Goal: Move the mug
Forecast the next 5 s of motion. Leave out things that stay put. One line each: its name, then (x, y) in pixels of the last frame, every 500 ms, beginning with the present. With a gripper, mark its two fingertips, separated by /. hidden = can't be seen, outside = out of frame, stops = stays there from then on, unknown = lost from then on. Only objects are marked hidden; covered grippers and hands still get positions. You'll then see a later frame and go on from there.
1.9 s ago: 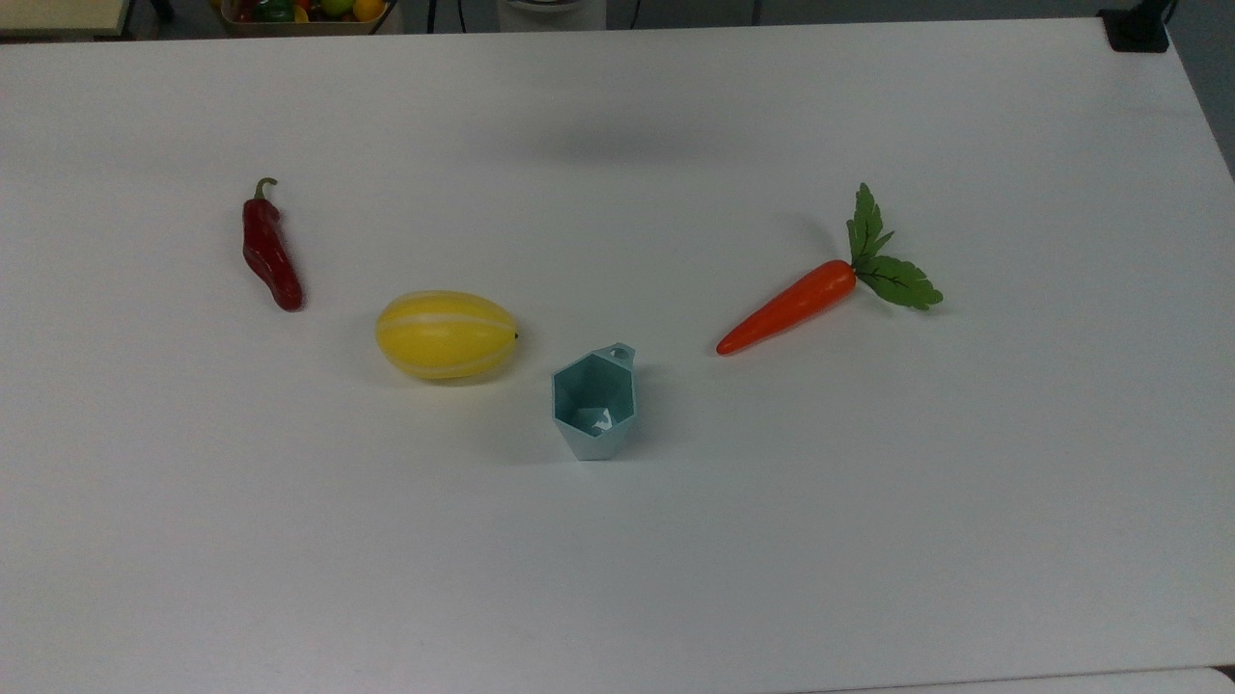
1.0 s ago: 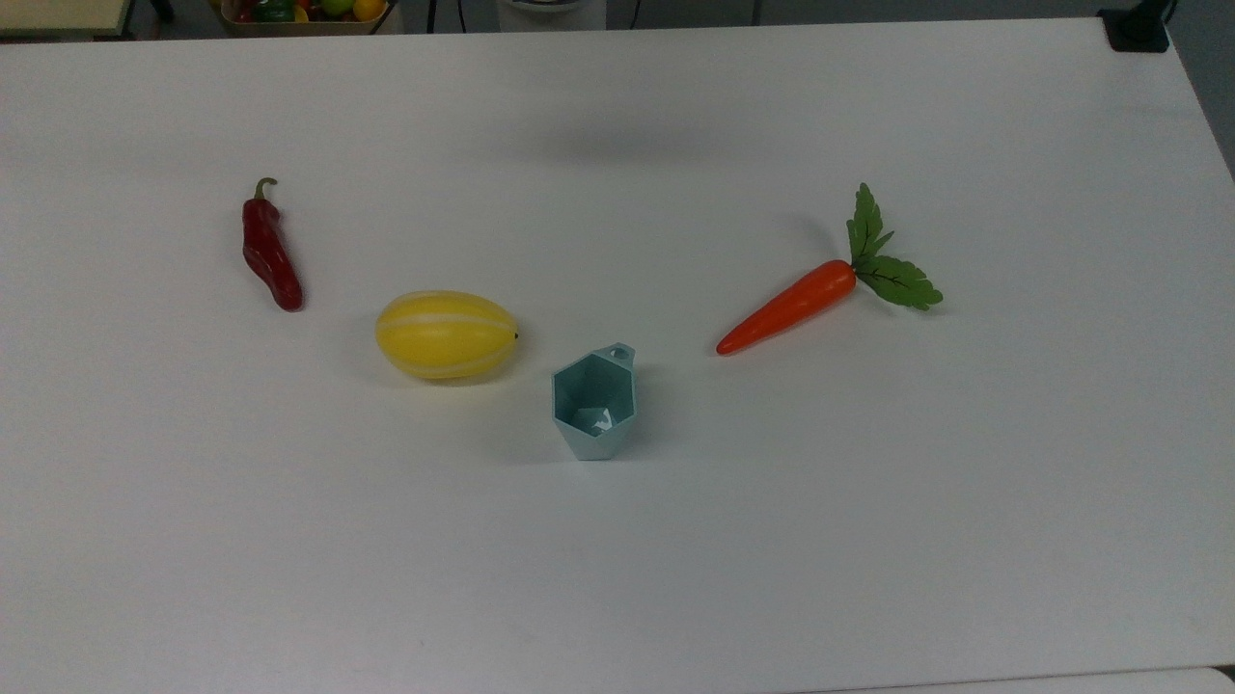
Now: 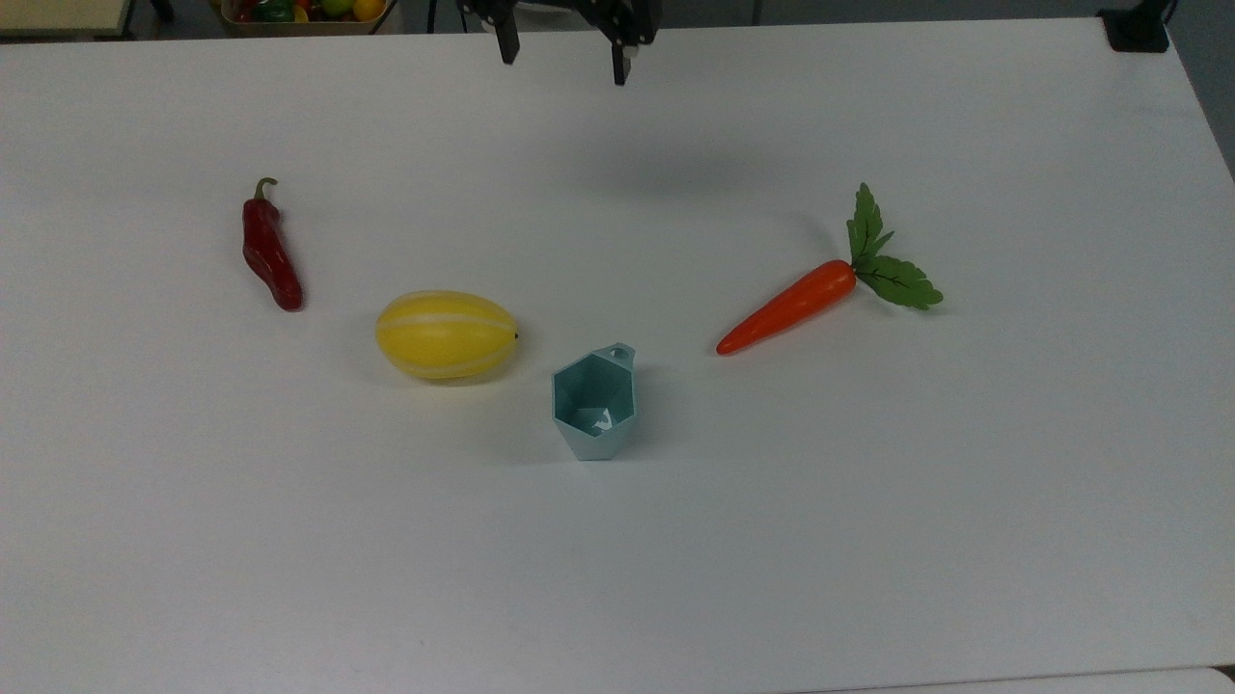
gripper: (516, 62)/(618, 81) (546, 177)/(641, 198) (571, 265)/(661, 287) (571, 314)/(658, 335) (587, 346)/(671, 365) (596, 376)/(667, 394) (606, 385)/(654, 397) (607, 386)/(651, 397) (609, 386)/(653, 397) (617, 389)/(646, 396) (621, 390)/(643, 396)

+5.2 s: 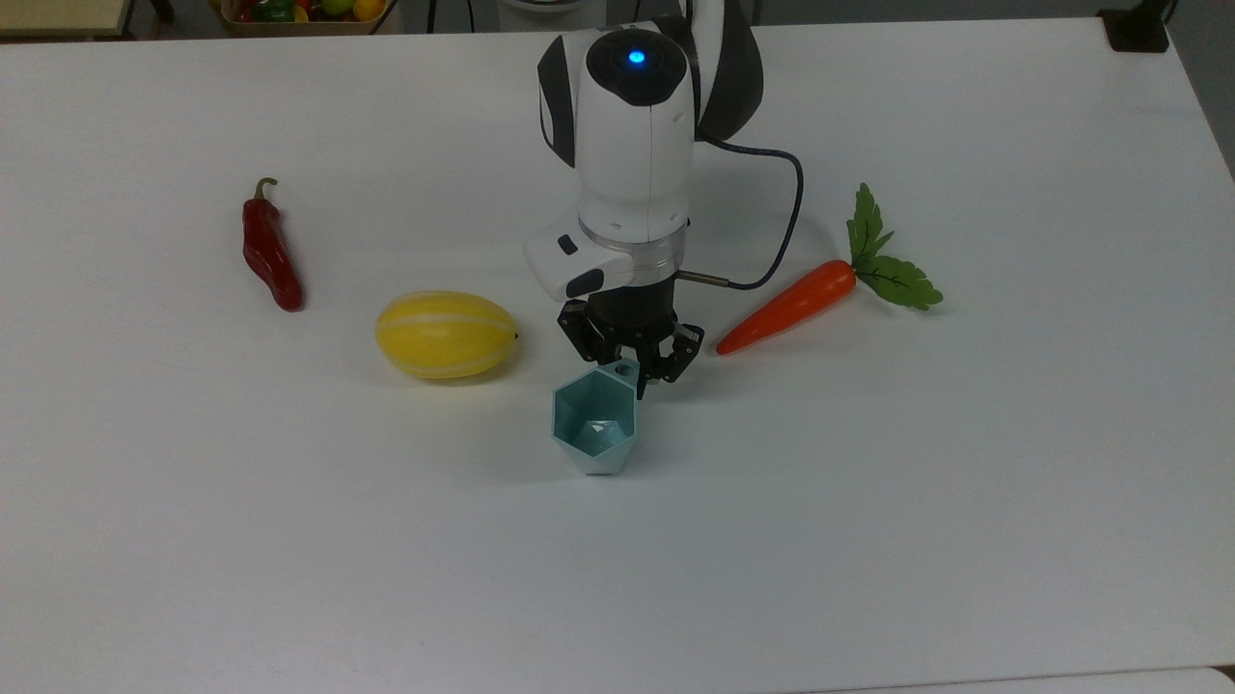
teal hexagonal mug: (596, 418) (587, 356) (585, 231) (576, 99) (556, 85) (536, 131) (532, 157) stops
gripper: (620, 390)/(642, 396) (609, 331)/(633, 338) (600, 198)/(626, 200) (563, 57)/(588, 51) (539, 53)/(561, 44) (520, 109)/(540, 102) (518, 132)/(538, 126) (513, 137)/(535, 130) (489, 137)/(553, 119) (471, 65)/(560, 55) outside

